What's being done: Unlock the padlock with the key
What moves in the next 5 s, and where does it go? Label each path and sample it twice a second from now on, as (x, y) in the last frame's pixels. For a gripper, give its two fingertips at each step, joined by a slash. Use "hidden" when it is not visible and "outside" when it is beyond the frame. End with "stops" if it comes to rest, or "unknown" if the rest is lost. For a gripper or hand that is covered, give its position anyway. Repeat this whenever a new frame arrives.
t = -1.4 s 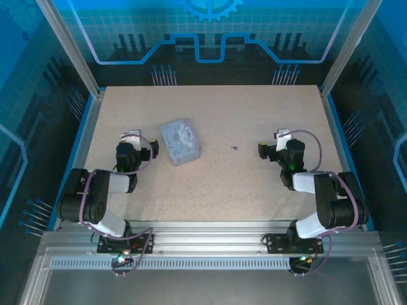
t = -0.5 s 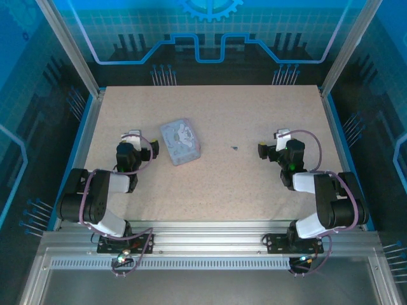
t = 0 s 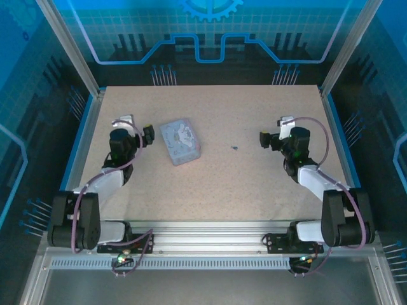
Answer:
light blue tin box: (181, 142) (186, 141) (192, 141) (202, 144) (209, 148) (209, 148) (206, 149) (204, 149) stops
small padlock: hidden hidden hidden (218, 151) (224, 156) (224, 156) (215, 162) (207, 165) (204, 165) stops
robot's left gripper: (125, 129)/(147, 126) (139, 129)/(154, 119) (165, 128)/(178, 118) (195, 127)/(207, 121) (184, 137)/(197, 131) (197, 164)/(210, 158) (189, 157)/(202, 150) (181, 151)/(194, 144) (178, 146)/(191, 139) (173, 149)/(188, 143) (183, 165)/(198, 161)
robot's right gripper: (264, 132)/(286, 129) (264, 128)/(282, 135) (256, 148)/(275, 153) (249, 157)/(268, 161) (236, 138)/(253, 141) (216, 126)/(230, 128) (216, 137)/(228, 138) (212, 153)/(225, 152) (212, 152)/(225, 151) (232, 144)/(243, 144) (233, 145)/(241, 145)

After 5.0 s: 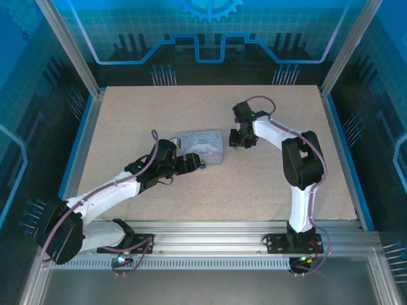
small silver keys on ring: (235, 148) (234, 149) (234, 150) (235, 147) (234, 142) (227, 149) stops
robot's left gripper: (183, 165)/(198, 161) (184, 168)/(200, 164) (185, 170)/(200, 165) (185, 169)/(200, 165) (198, 154)/(210, 150) (216, 143)/(221, 142) (223, 145)/(224, 146) (226, 149)/(226, 150) stops
robot's right gripper: (233, 145)/(241, 145) (235, 148)/(240, 148) (236, 147)/(236, 147) (237, 148)/(238, 148) (237, 135)/(237, 135) (228, 144)/(228, 144) stops

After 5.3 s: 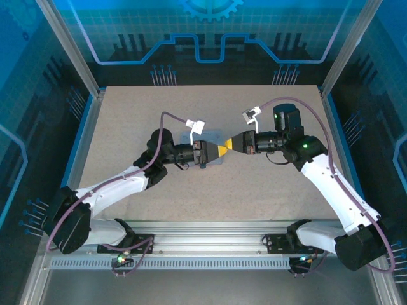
robot's left gripper: (224, 149)/(226, 150) (226, 150)/(227, 150) (227, 150)/(228, 151) (228, 151)/(229, 151) (228, 152)/(228, 152) (228, 152)/(228, 153) (228, 153)/(228, 153) (228, 153)/(228, 153) (228, 154)/(228, 154) (226, 154)/(226, 154) (222, 161)/(222, 161)
robot's right gripper: (226, 144)/(226, 144) (226, 145)/(226, 145) (226, 145)/(227, 145) (227, 145)/(228, 145) (228, 145)/(229, 145) (228, 145)/(229, 145) (228, 145)/(229, 145) (229, 144)/(230, 144) (231, 144)/(231, 144) (233, 147)/(235, 147) (233, 152)/(237, 151)

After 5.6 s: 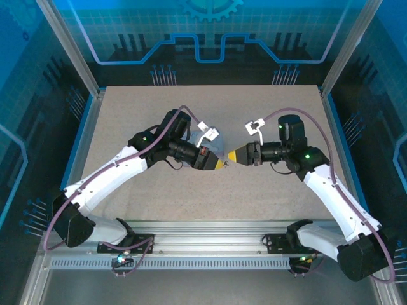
small silver keys on ring: (226, 164) (226, 166) (226, 167) (225, 164) (223, 157) (219, 151) (219, 150) (219, 149) (219, 148) (217, 149) (213, 148)
robot's left gripper: (222, 166)/(222, 166) (222, 167)/(222, 167) (221, 168)/(221, 168) (215, 158)/(219, 160) (206, 150)/(214, 145) (213, 146)/(218, 138) (215, 146)/(219, 138) (218, 147)/(221, 141) (220, 145)/(220, 144) (218, 145)/(218, 145) (210, 142)/(210, 142)
robot's right gripper: (229, 156)/(231, 154) (225, 162)/(226, 160) (225, 163)/(225, 163) (227, 162)/(227, 162) (228, 151)/(228, 150) (222, 147)/(223, 147) (223, 149)/(224, 149) (221, 149)/(222, 148) (220, 149)/(221, 149) (224, 153)/(233, 144) (236, 147)/(245, 143)

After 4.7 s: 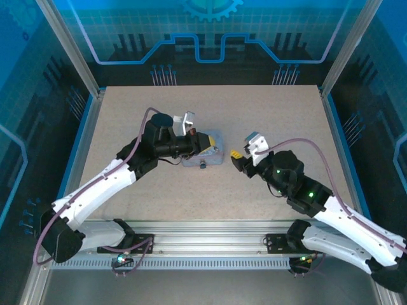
small silver keys on ring: (215, 149) (211, 148) (214, 148) (215, 147) (214, 146) (213, 145) (212, 144) (216, 144) (225, 147) (235, 153) (240, 156)
robot's left gripper: (214, 143)/(214, 143) (210, 141)/(210, 141) (213, 142)/(213, 142) (213, 141)/(214, 141) (213, 137)/(213, 137) (213, 137)/(213, 137) (212, 136)/(212, 136) (207, 139)/(213, 138) (199, 148)/(211, 147) (172, 150)/(190, 143) (177, 139)/(193, 131)
robot's right gripper: (233, 150)/(245, 141) (229, 147)/(236, 145) (222, 141)/(225, 141) (220, 137)/(222, 138) (218, 141)/(218, 142) (216, 142)/(217, 143) (216, 143)/(216, 143) (219, 145)/(219, 145) (229, 148)/(229, 148) (238, 154)/(239, 154) (242, 157)/(242, 157)

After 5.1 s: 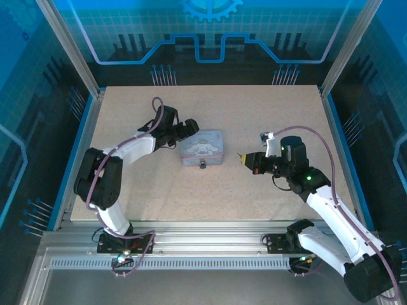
light blue tin box: (202, 148) (212, 149) (212, 149) (212, 149) (212, 149) (213, 149) (216, 148) (218, 146) stops
small padlock: (203, 165) (209, 166) hidden (209, 166) (209, 166) (211, 165) (216, 165) (219, 163) (217, 163) (223, 162) (226, 161)
small silver keys on ring: (240, 156) (242, 159) (244, 143) hidden hidden hidden hidden hidden hidden hidden hidden
robot's left gripper: (180, 137)/(195, 129) (192, 136)/(205, 129) (188, 148)/(205, 144) (201, 166)/(218, 168) (205, 166)/(222, 168) (207, 164)/(224, 168) (214, 165)/(225, 169) (215, 164)/(229, 168) (212, 163)/(229, 167) (219, 164)/(231, 168) (224, 162)/(236, 166)
robot's right gripper: (243, 158)/(243, 158) (244, 160)/(244, 160) (246, 144)/(246, 144) (247, 132)/(247, 132) (246, 133)/(246, 133) (243, 131)/(244, 131) (243, 131)/(243, 131) (243, 131)/(243, 131) (242, 132)/(243, 132) (241, 133)/(241, 133) (239, 133)/(239, 133)

